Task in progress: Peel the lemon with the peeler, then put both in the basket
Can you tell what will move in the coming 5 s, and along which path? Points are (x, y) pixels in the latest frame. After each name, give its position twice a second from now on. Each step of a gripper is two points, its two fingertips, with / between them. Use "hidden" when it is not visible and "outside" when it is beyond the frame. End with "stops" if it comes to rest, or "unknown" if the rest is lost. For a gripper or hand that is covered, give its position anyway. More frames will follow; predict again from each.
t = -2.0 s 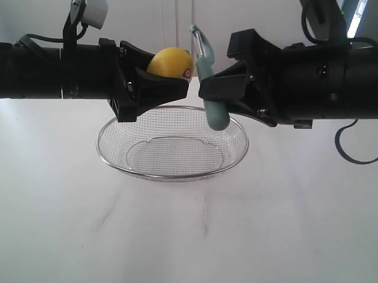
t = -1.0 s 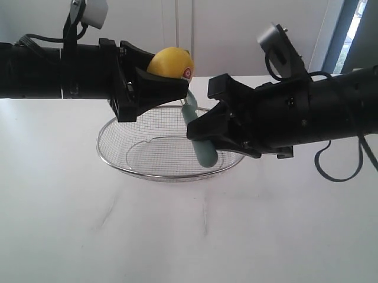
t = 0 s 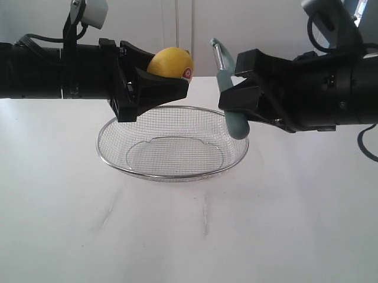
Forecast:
teal peeler: (229, 92) (227, 119) (209, 111) (208, 116) (207, 121) (207, 126) (206, 132) (204, 139) (193, 150) stops
robot's right gripper: (221, 100)/(235, 109) (219, 128)/(233, 134) (201, 116)/(215, 122) (200, 125)/(214, 126) (206, 133)/(219, 131) (205, 138)/(216, 135) (204, 146)/(215, 143) (203, 151)/(214, 148) (199, 150)/(218, 145) (199, 149)/(217, 144) (198, 135)/(217, 130)

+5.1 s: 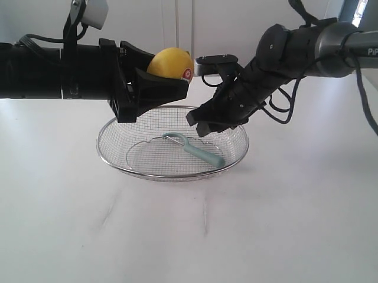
yellow lemon: (170, 68) (170, 68) (170, 68) (170, 68) (170, 68) (170, 68) (170, 68) (158, 74) (137, 85) (116, 96) (125, 100)
robot's left gripper: (176, 69)/(192, 88) (176, 69)/(192, 88) (176, 69)/(192, 88) (176, 69)/(192, 88) (176, 69)/(192, 88) (176, 69)/(192, 88) (176, 69)/(192, 88) (174, 67)/(192, 77) (143, 82)/(164, 93) (104, 95)/(127, 117) (118, 95)/(138, 121)
robot's right gripper: (198, 134)/(216, 130) (208, 129)/(208, 129) (214, 123)/(214, 123) (246, 130)/(246, 130) (288, 128)/(288, 128) (325, 130)/(326, 130) stops

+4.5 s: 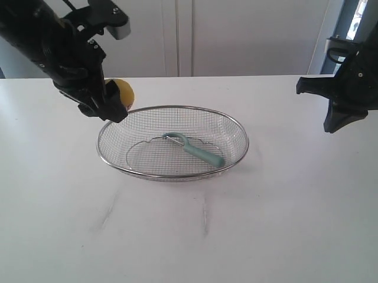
yellow lemon: (116, 96) (125, 100) (135, 105) (141, 112) (142, 122) (144, 132) (143, 138) (142, 142) (141, 145) stops
robot's left gripper: (104, 95)/(127, 117) (118, 95)/(138, 121) (126, 100)/(145, 125) (127, 109)/(147, 130) (134, 121)/(154, 138) (138, 137)/(158, 152) (136, 137)/(157, 148) (135, 142)/(156, 153) (131, 142)/(158, 158) (129, 137)/(156, 154) (128, 127)/(155, 143)
robot's right gripper: (328, 129)/(328, 129) (327, 127)/(327, 127) (326, 126)/(326, 126) (325, 121)/(325, 121) (323, 115)/(324, 115) (323, 113)/(323, 113) (323, 111)/(323, 111) stops

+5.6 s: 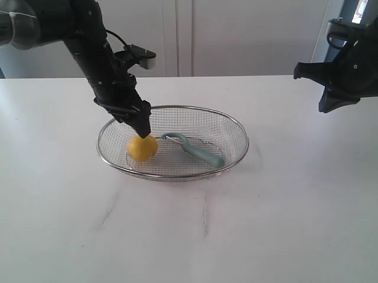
robot's left gripper: (125, 122)/(151, 135) (129, 125)/(143, 130) (133, 130)/(135, 130) (132, 129)/(134, 129) (120, 126)/(122, 127) (94, 126)/(96, 126) (81, 117)/(83, 118) (58, 119)/(60, 119) (40, 120)/(43, 120) (28, 110)/(31, 111) outside

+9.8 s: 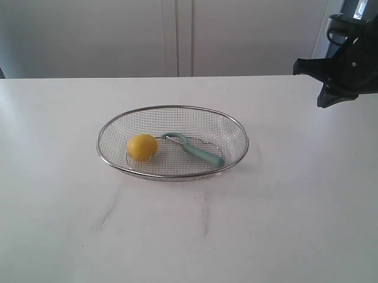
robot's right gripper: (321, 104)/(321, 104) (324, 95)/(324, 95) (358, 26)/(358, 26) outside outside outside outside outside outside outside outside

